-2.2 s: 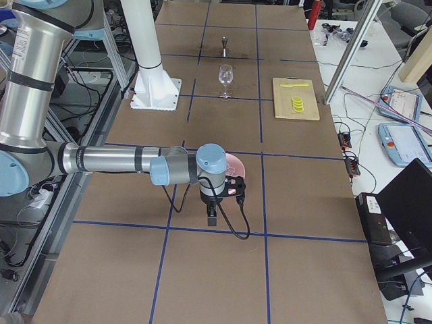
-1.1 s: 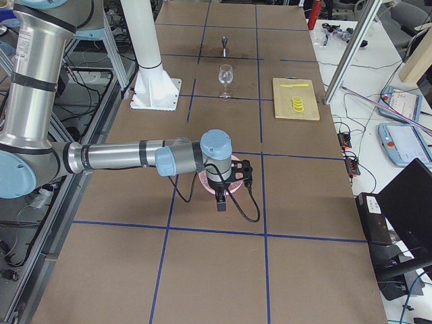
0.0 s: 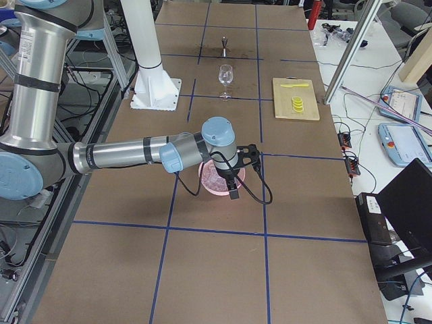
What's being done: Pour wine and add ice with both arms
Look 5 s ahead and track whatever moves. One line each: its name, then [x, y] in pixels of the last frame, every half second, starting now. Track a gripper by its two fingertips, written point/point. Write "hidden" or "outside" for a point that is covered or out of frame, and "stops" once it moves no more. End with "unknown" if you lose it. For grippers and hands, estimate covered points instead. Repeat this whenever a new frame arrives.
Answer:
robot's left gripper: outside outside [254, 9]/[249, 15] [246, 20]/[242, 27] [235, 30]/[231, 37] [228, 37]/[225, 44] [227, 43]/[223, 50] [227, 47]/[223, 53] stops

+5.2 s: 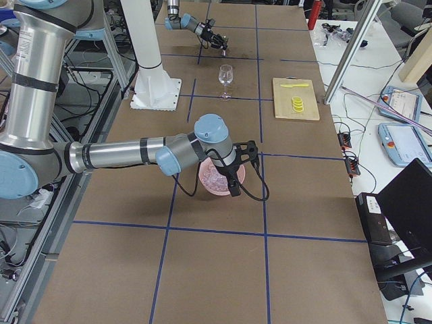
steel jigger: [225, 46] [225, 44] [226, 45] [227, 47] [227, 49] [227, 52] [227, 55] [227, 57] [227, 59] [229, 57] [232, 54]
robot's left gripper: [226, 50]/[226, 51] [227, 48]/[226, 49] [227, 50]/[226, 51] [228, 50]/[227, 52] [231, 53]/[229, 56] [231, 56]/[229, 59] [232, 60]/[230, 63] [232, 64]/[230, 67] [233, 63]/[231, 66] [236, 59]/[234, 62] [237, 55]/[236, 58]

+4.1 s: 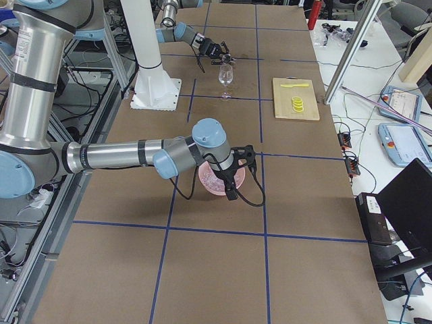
steel jigger: [227, 59] [230, 56] [232, 53] [233, 51] [233, 49] [233, 47] [233, 46] [233, 44] [233, 42] [229, 38] [226, 34]
robot's left gripper: [233, 62]/[232, 66] [236, 58]/[234, 62] [238, 55]/[236, 58] [238, 53]/[237, 56] [238, 52]/[237, 55] [238, 51]/[237, 54] [238, 46]/[237, 49] [238, 49]/[236, 52] [237, 45]/[235, 48] [234, 36]/[232, 39] [230, 37]/[228, 40]

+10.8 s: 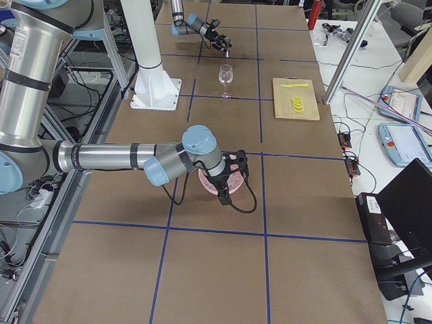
robot's left gripper: [231, 50]/[227, 54] [231, 46]/[225, 52] [231, 40]/[225, 45] [236, 33]/[229, 39] [256, 20]/[248, 28] [265, 0]/[258, 9] outside outside outside stops
robot's right gripper: [226, 179]/[229, 201] [226, 179]/[229, 201] [226, 179]/[230, 201] [228, 178]/[231, 200] [228, 178]/[231, 200] [227, 178]/[230, 200] [226, 179]/[229, 201] [226, 179]/[229, 200] [227, 175]/[231, 197] [229, 161]/[233, 180] [224, 163]/[227, 178]

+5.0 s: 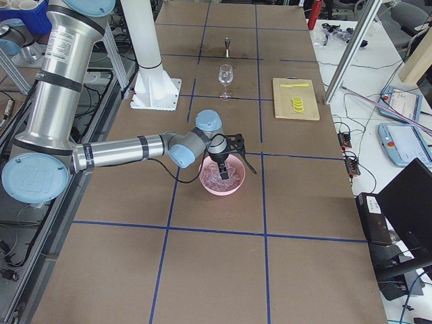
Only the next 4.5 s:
clear ice cube: [221, 181] [221, 181] [223, 176] [224, 171] [225, 166] [226, 137] [228, 106] [229, 75] [227, 71] [225, 68]
robot's right gripper: [224, 164]/[226, 178] [220, 169]/[223, 182] [219, 173]/[221, 183] [220, 175]/[221, 180] [224, 164]/[226, 168] [235, 133]/[236, 137] [237, 94]/[238, 98] [229, 72]/[229, 76] [226, 66]/[226, 69] [224, 67]/[225, 70]

